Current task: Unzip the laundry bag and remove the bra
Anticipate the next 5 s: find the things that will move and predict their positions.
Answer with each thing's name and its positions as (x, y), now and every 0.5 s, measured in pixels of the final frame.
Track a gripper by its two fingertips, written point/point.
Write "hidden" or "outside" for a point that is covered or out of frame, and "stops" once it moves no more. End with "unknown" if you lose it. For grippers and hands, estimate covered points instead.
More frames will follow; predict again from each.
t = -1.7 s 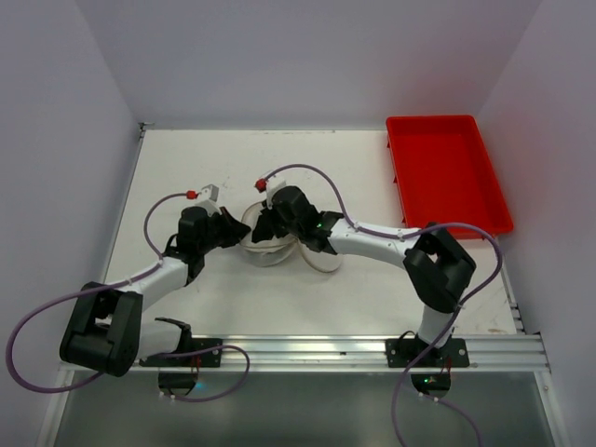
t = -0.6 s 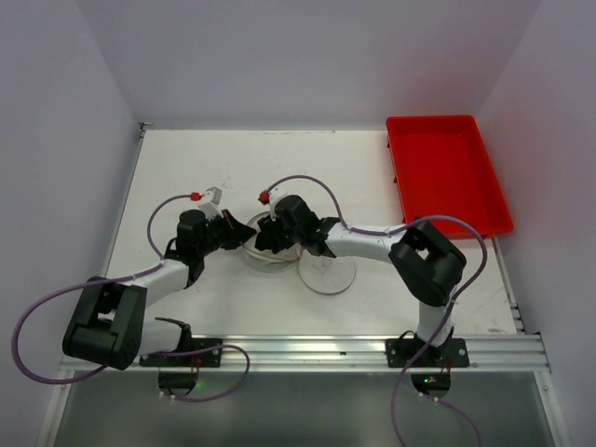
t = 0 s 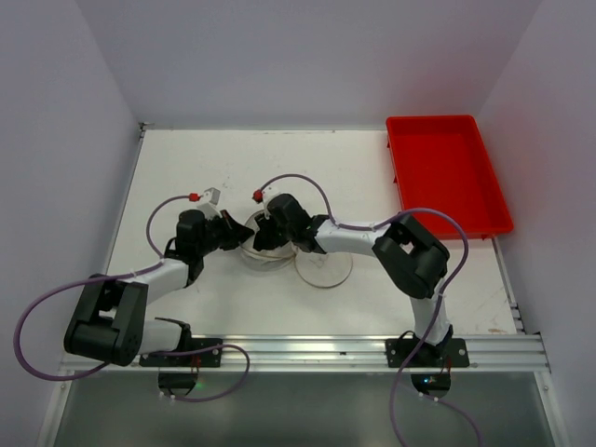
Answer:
black bra: (269, 237) (271, 237) (272, 237) (273, 238) (276, 242) (280, 246) (281, 247) (281, 248) (281, 246) (284, 243) (290, 235)
robot's left gripper: (253, 230)/(253, 230) (251, 233)/(251, 233) (250, 232)/(250, 232) (248, 229)/(263, 228) (251, 220)/(265, 221) (249, 214)/(265, 215) (252, 223)/(268, 223) (258, 224)/(268, 225) (264, 225)/(264, 225) (260, 224)/(260, 224) (261, 227)/(267, 227)
robot's right gripper: (265, 238)/(275, 231) (274, 233)/(274, 232) (277, 229)/(277, 228) (278, 229)/(278, 229) (278, 237)/(278, 236) (288, 235)/(288, 235) (286, 238)/(286, 237) (285, 237)/(286, 237) (285, 235)/(286, 234) (287, 230)/(287, 230) (296, 217)/(297, 216)

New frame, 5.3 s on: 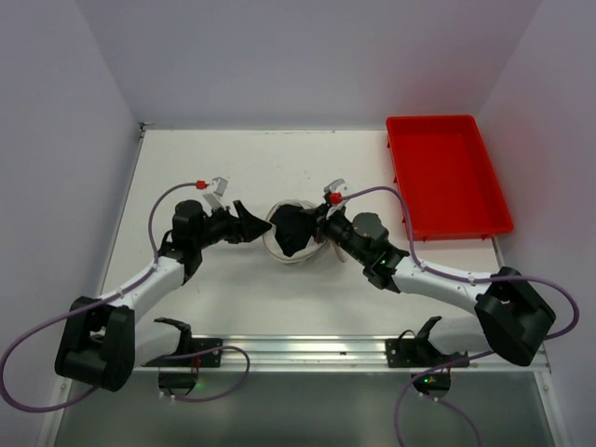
white mesh laundry bag: (300, 233) (299, 233) (299, 237) (310, 252) (309, 253) (310, 253) (312, 252) (303, 245) (298, 239) (300, 238) (295, 220)
black bra: (293, 229) (293, 228) (289, 231) (287, 241) (284, 245) (282, 247) (283, 247) (284, 241) (286, 236) (288, 240) (294, 227)
robot's left gripper: (256, 225)/(271, 225) (255, 228)/(270, 228) (262, 233)/(263, 233) (262, 238)/(262, 238) (263, 244)/(263, 244) (262, 243)/(262, 243) (261, 243)/(261, 243) (261, 243)/(261, 243) (261, 239)/(261, 239) (262, 230)/(262, 230) (262, 230)/(262, 230)
robot's right gripper: (299, 211)/(300, 211) (299, 214)/(300, 214) (295, 219)/(296, 219) (288, 231)/(299, 224) (270, 244)/(292, 232) (271, 251)/(294, 239) (283, 245)/(284, 245) (286, 229)/(287, 229) (291, 225)/(292, 225) (286, 235)/(286, 234) (297, 214)/(297, 214)

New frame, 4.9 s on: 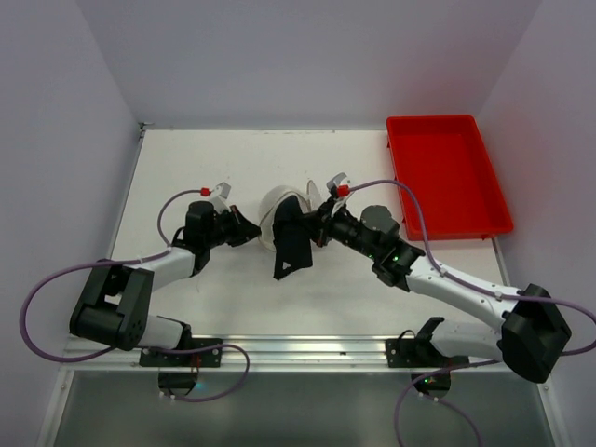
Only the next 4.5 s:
white mesh laundry bag: (292, 217) (310, 233) stops
black bra: (292, 237) (303, 183) (381, 132) (418, 147) (420, 154) (430, 182) (435, 187) stops
robot's left gripper: (262, 229)/(262, 229) (260, 233)/(260, 233) (253, 221)/(266, 219) (244, 220)/(264, 218) (240, 218)/(260, 216) (241, 221)/(261, 219) (240, 220)/(261, 218) (239, 218)/(260, 217) (238, 211)/(261, 215) (241, 211)/(263, 219)
robot's right gripper: (294, 218)/(294, 218) (311, 173)/(312, 173) (390, 116)/(391, 116) (442, 122)/(443, 122) (447, 128)/(448, 128) (441, 166)/(442, 166) (441, 173)/(456, 177) (394, 141)/(428, 150) (335, 221)/(365, 219) (337, 217)/(366, 216)

